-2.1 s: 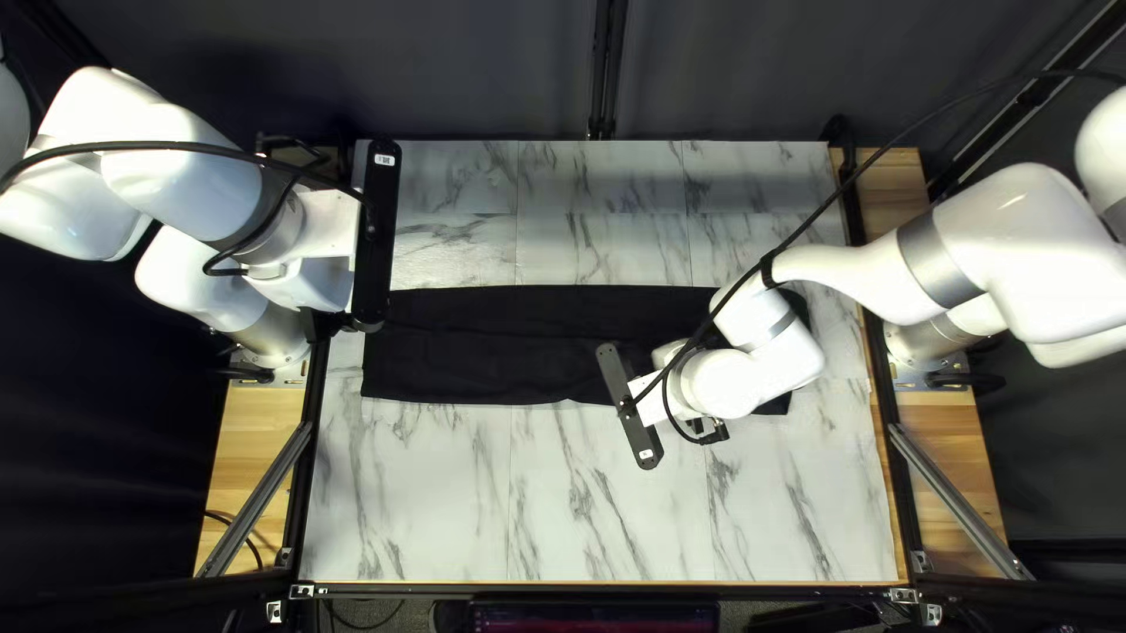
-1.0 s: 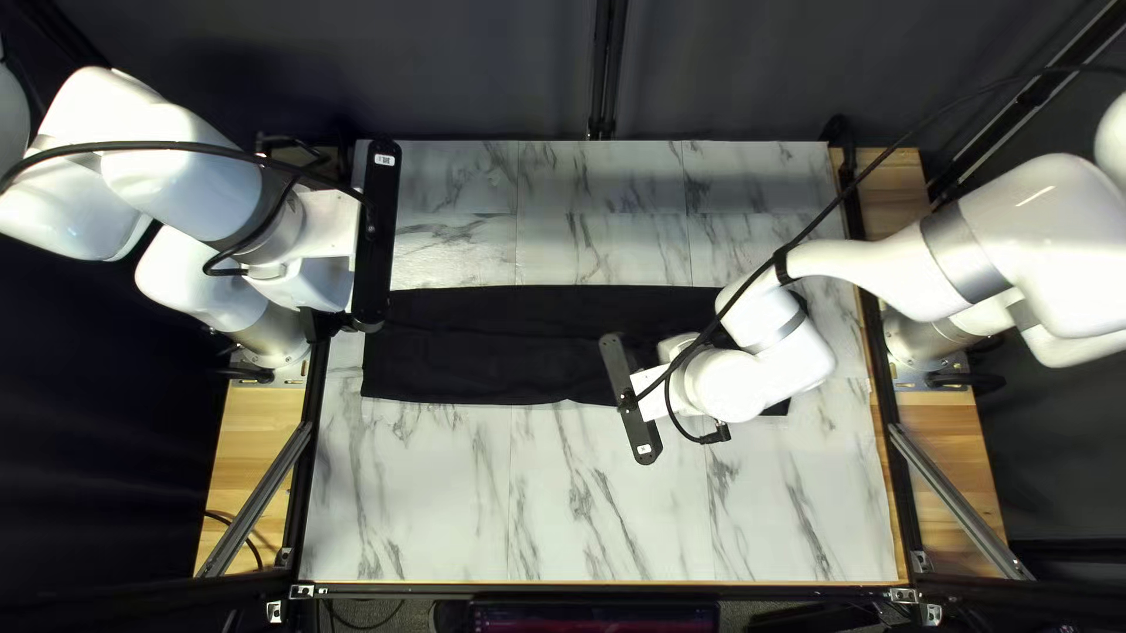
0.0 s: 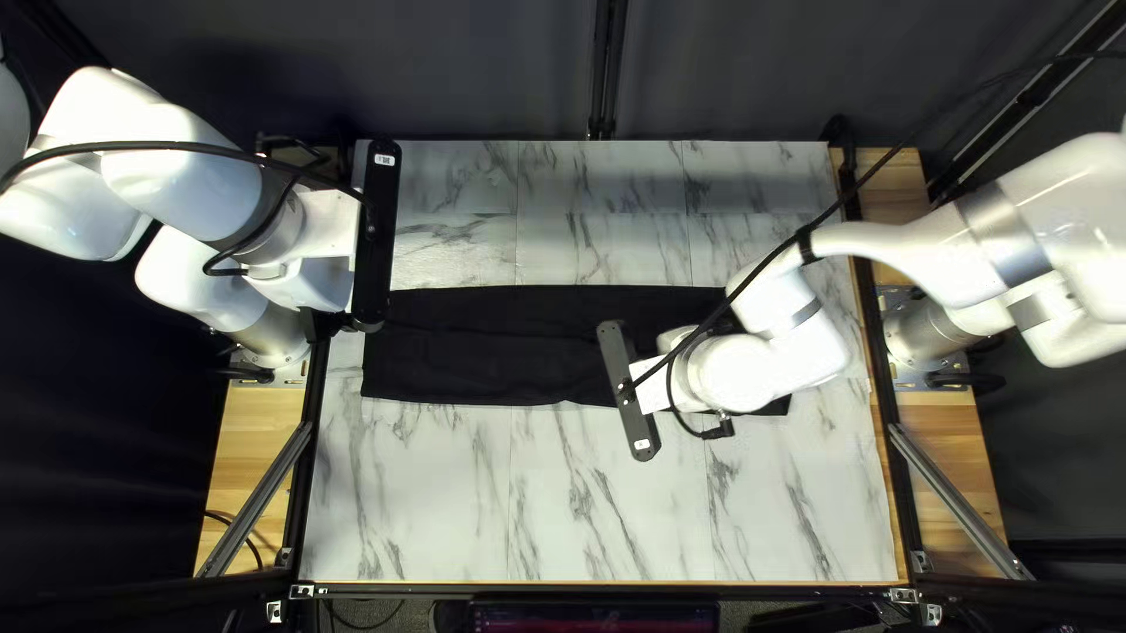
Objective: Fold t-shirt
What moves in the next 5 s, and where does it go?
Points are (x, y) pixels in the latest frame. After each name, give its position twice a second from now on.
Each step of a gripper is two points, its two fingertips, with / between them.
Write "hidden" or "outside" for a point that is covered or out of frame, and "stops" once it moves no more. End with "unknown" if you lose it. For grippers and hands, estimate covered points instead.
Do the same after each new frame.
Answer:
right gripper: (686, 376)/(683, 366) (719, 358)/(698, 313) (733, 371)/(711, 319) (749, 410)/(729, 357) (747, 407)/(728, 361) (740, 395)/(727, 364) (733, 384)/(726, 366) (731, 380)/(726, 366) (740, 392)/(730, 362) (748, 403)/(734, 359) (728, 394)/(715, 341)

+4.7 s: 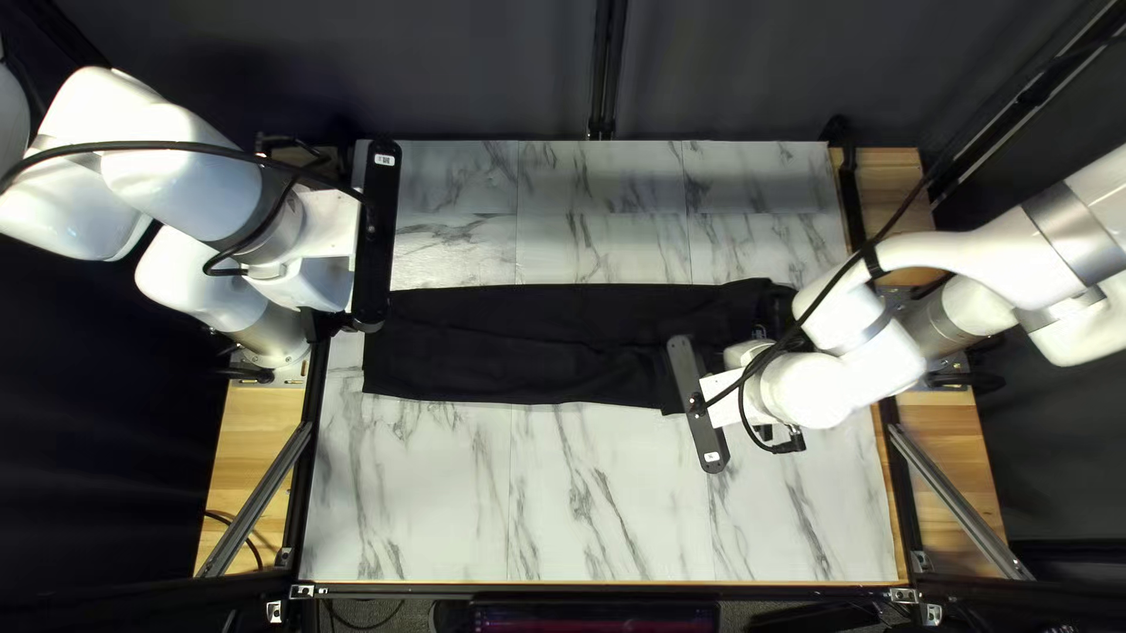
right gripper: (751, 408)/(735, 357) (709, 383)/(698, 328) (688, 357)/(677, 302) (680, 356)/(664, 305) (675, 356)/(655, 309) (676, 360)/(655, 315) (664, 355)/(656, 338) (659, 352)/(654, 340) (658, 344)/(654, 334) (689, 357)/(679, 329) (722, 371)/(708, 325)

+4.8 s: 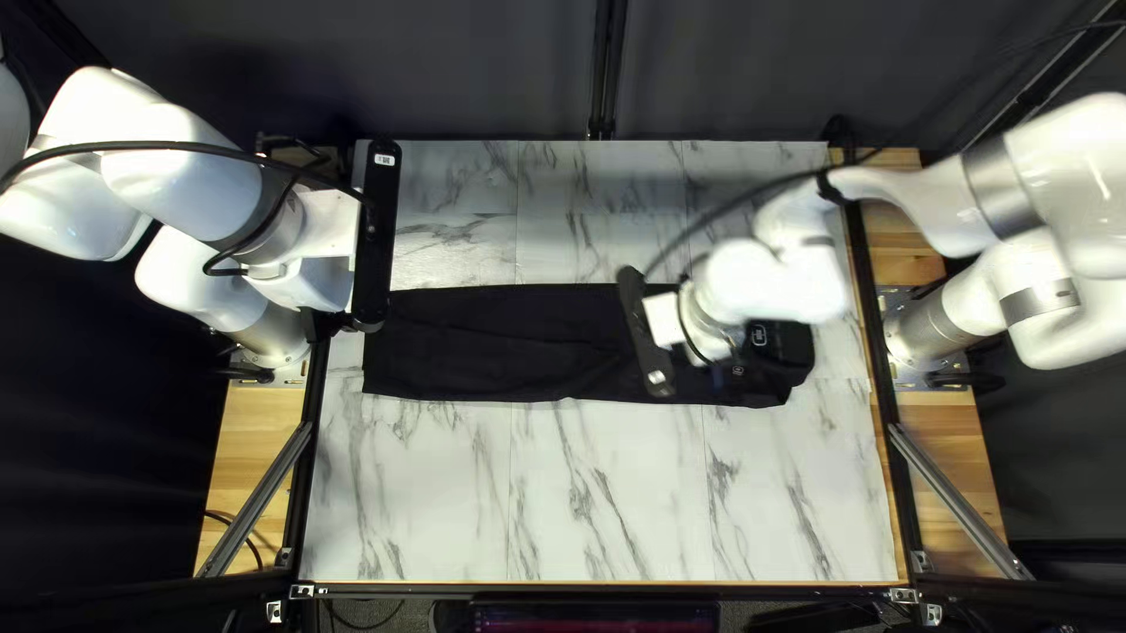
left gripper: (327, 334)/(331, 313) (327, 334)/(331, 313) (327, 334)/(331, 313) (327, 334)/(331, 313) (327, 334)/(331, 313) (327, 334)/(331, 313) (327, 334)/(331, 313) (328, 334)/(331, 313) (341, 339)/(347, 309) (354, 344)/(363, 305) (366, 352)/(379, 307)
right gripper: (716, 373)/(700, 329) (736, 367)/(726, 318) (750, 360)/(743, 306) (811, 305)/(802, 247) (862, 254)/(859, 214) (906, 207)/(910, 190) stops

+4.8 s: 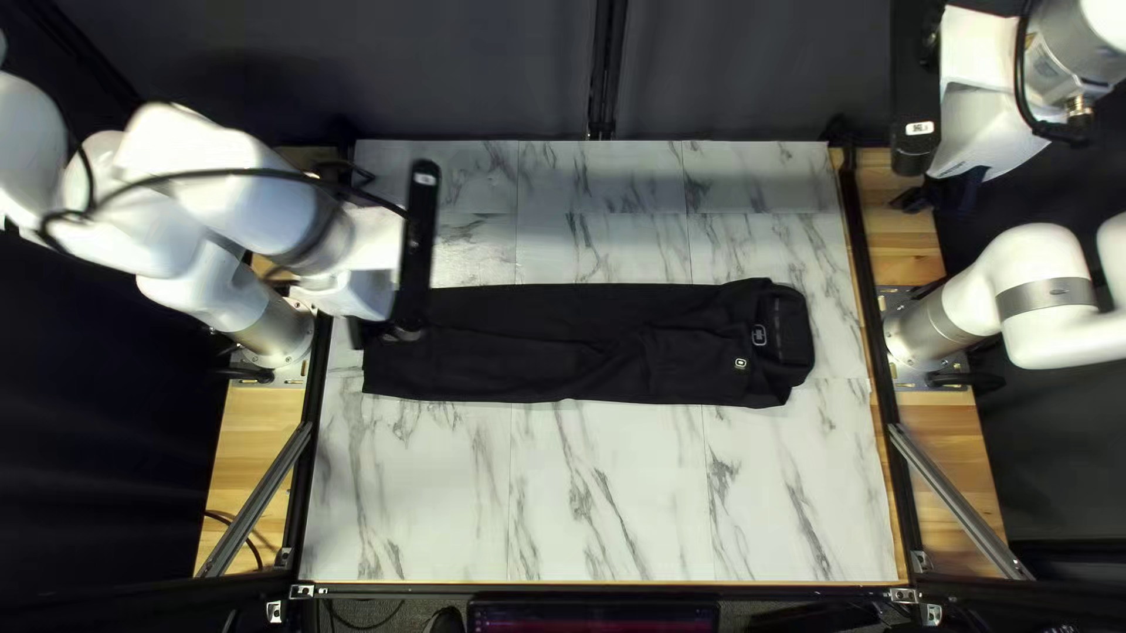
left gripper: (361, 346)/(371, 302) (371, 358)/(387, 313) (381, 370)/(403, 323) (389, 368)/(409, 330) (393, 354)/(404, 334) (393, 351)/(398, 342) (385, 357)/(390, 348) (381, 360)/(388, 347) (375, 382)/(394, 334) (366, 436)/(372, 370) (357, 441)/(359, 378)

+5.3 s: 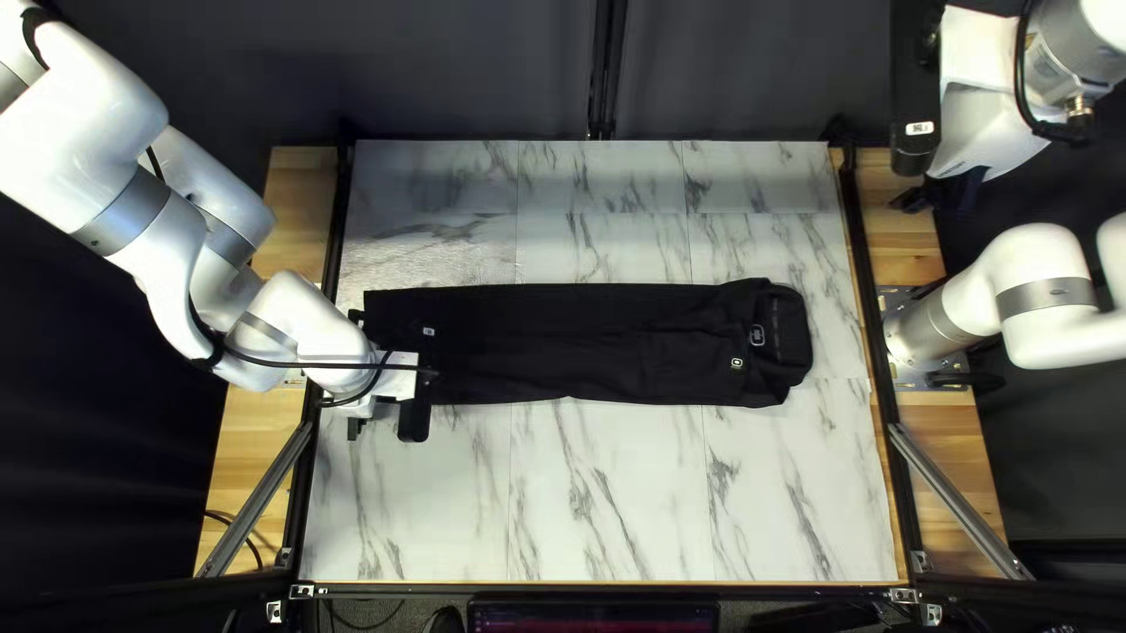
black polo t-shirt: (584, 343) (584, 343) (584, 343) (594, 344) (607, 345) stops
left gripper: (354, 438)/(357, 378) (359, 417)/(361, 384) (367, 396)/(367, 388) (420, 390)/(421, 381) (470, 390)/(474, 375) (450, 396)/(458, 353) (387, 391)/(388, 334) (396, 368)/(392, 318) (415, 342)/(412, 322) (450, 320)/(450, 312) (442, 356)/(443, 323)

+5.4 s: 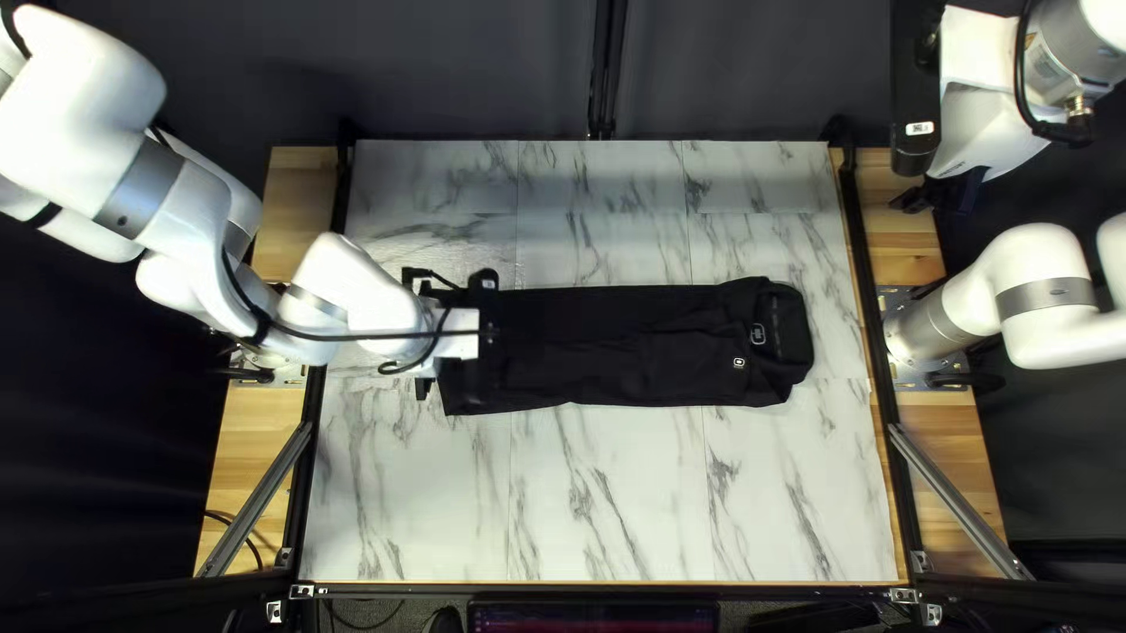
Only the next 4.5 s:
left gripper: (422, 397)/(424, 339) (432, 383)/(440, 328) (447, 355)/(461, 301) (422, 356)/(433, 300) (415, 354)/(421, 297) (417, 354)/(419, 297) (419, 355)/(417, 297) (425, 359)/(427, 302) (430, 363)/(437, 308) (436, 367)/(447, 313)

